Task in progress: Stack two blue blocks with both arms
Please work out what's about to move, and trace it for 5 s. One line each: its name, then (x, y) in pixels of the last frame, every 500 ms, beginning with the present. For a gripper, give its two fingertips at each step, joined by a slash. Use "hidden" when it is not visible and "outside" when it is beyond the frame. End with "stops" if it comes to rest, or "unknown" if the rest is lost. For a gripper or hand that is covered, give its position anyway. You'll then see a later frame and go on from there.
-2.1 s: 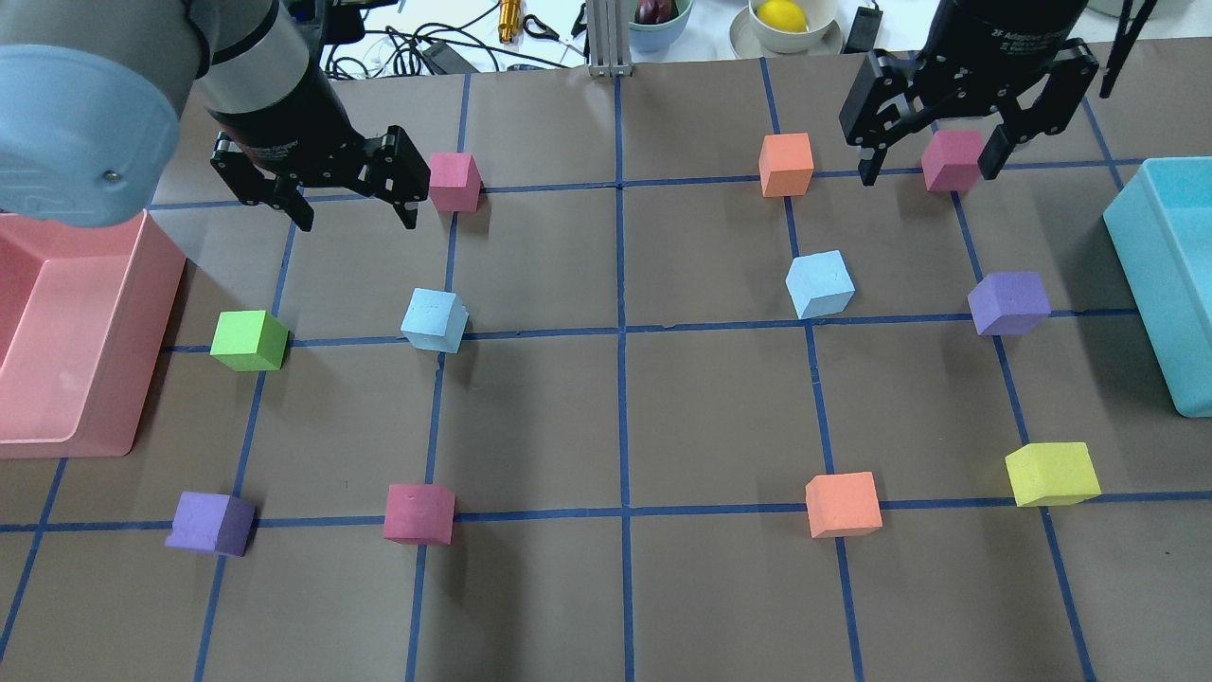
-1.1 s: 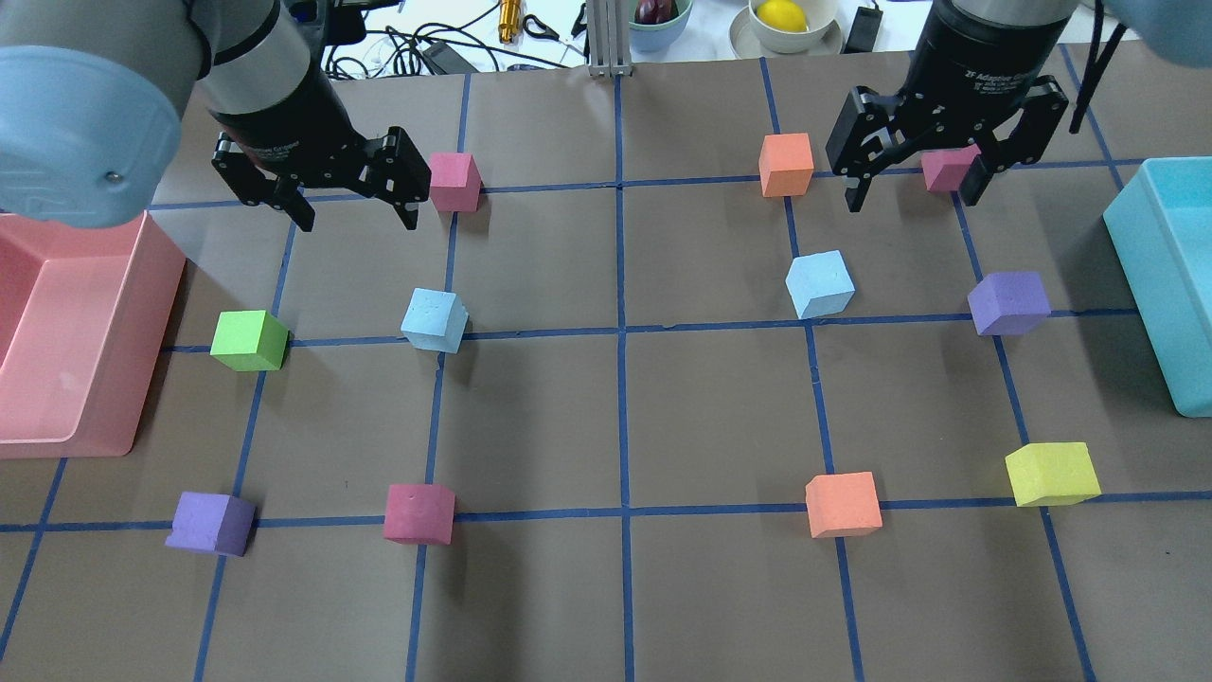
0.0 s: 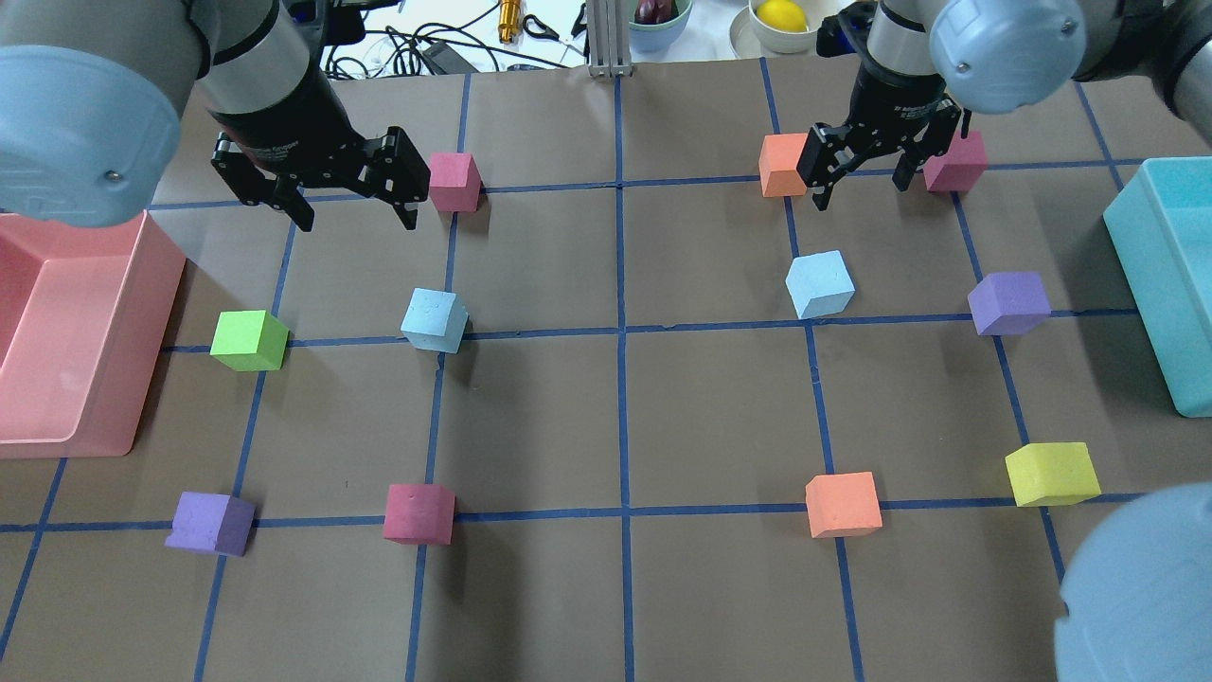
light blue block: (820, 284) (820, 284) (820, 284) (818, 281) (816, 278) (814, 275) (746, 327) (686, 416) (650, 459) (642, 462) (634, 464)
light blue block: (436, 320) (436, 320) (436, 320) (436, 320) (436, 320) (436, 320) (434, 321) (426, 314) (415, 303) (406, 299) (405, 299)
robot's left gripper: (315, 224)/(409, 221) (315, 224)/(409, 221) (315, 223)/(409, 221) (321, 233)/(413, 231) (342, 258)/(424, 263) (384, 280)/(451, 294) (398, 295)/(457, 311) (409, 313)/(451, 323) (403, 289)/(437, 295) (396, 284)/(431, 287) (390, 295)/(429, 295)
robot's right gripper: (821, 205)/(895, 188) (806, 241)/(872, 225) (805, 277)/(868, 264) (789, 284)/(851, 275) (797, 288)/(846, 279) (798, 275)/(836, 269) (718, 321)/(759, 321) (665, 418)/(705, 420) (626, 459)/(666, 461) (615, 467)/(657, 469) (595, 450)/(668, 453)

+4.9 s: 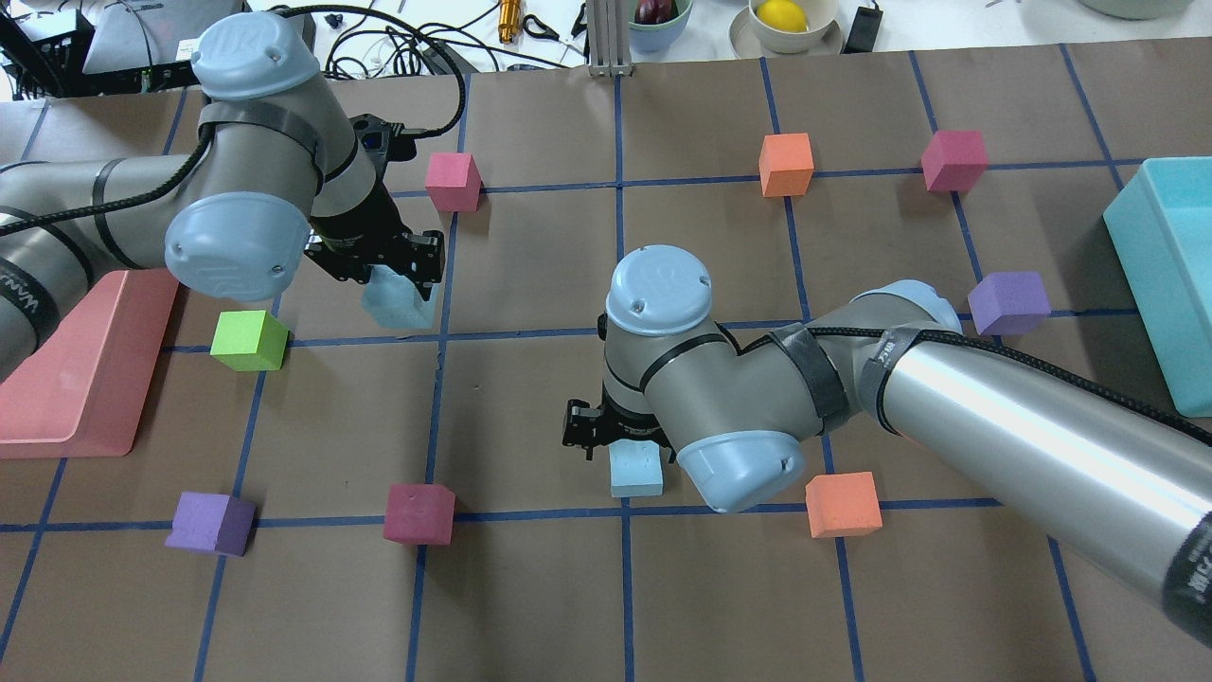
light blue block: (398, 296) (459, 322) (517, 356) (571, 393) (626, 431) (639, 449) (634, 458) (634, 447) stops
robot's left gripper: (389, 293)/(427, 294) (441, 315)/(483, 310) (526, 368)/(571, 365) (586, 415)/(630, 415) (614, 430)/(655, 426) (617, 439)/(658, 436) (608, 447)/(655, 444) (593, 427)/(671, 421) (515, 363)/(601, 346) (383, 271)/(477, 248) (297, 235)/(393, 211)
robot's right gripper: (595, 452)/(668, 455) (605, 402)/(680, 406) (694, 314)/(771, 319) (796, 246)/(882, 252) (855, 181)/(957, 182) (874, 174)/(978, 174) stops

